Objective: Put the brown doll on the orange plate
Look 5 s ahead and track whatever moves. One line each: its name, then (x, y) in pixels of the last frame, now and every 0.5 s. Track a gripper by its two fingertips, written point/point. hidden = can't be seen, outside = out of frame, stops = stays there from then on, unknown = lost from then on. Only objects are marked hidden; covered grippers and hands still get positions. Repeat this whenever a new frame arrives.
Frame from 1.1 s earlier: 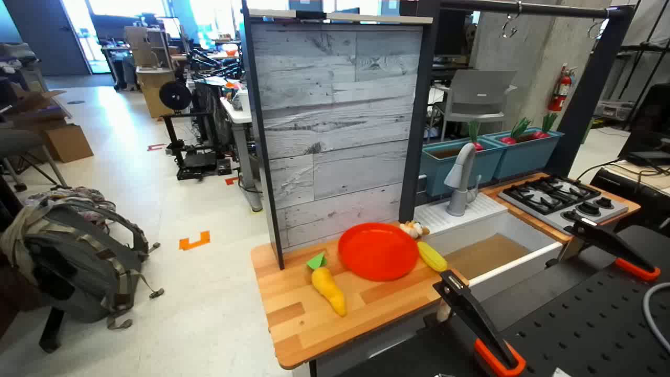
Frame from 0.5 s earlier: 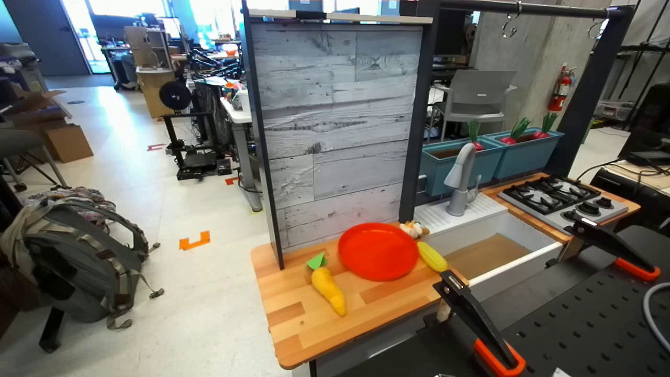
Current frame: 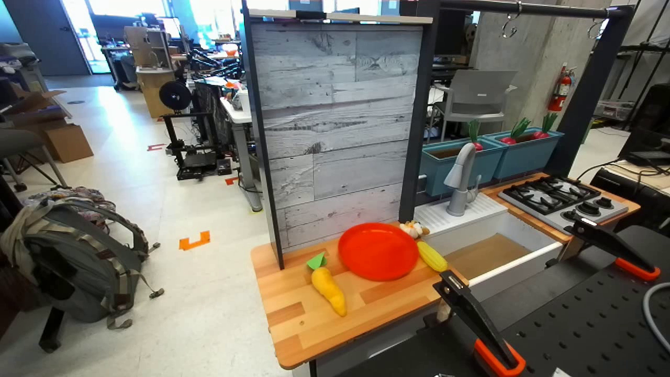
gripper: outside outside outside outside outside (567, 54)/(532, 47) (520, 126)/(487, 118) (486, 165)/(452, 161) (470, 189)/(437, 189) (461, 207)/(429, 210) (452, 214)/(421, 220)

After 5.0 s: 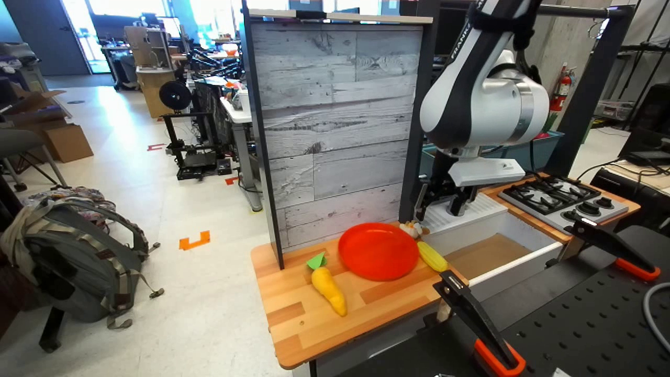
brown and white plush doll: (414, 229) (414, 229) (417, 229) (424, 227) (423, 226) (424, 223) (422, 220) (412, 223) (396, 230) (390, 240) (389, 247)
gripper: (452, 214)/(421, 220) (445, 220)/(414, 226) (444, 224)/(414, 231) (437, 229)/(422, 233) (431, 228)/(428, 229) (432, 225)/(429, 226) (435, 216)/(433, 216) (422, 223)/(419, 225) (405, 230)/(403, 232) (401, 239)/(398, 241) (403, 241)/(391, 249)

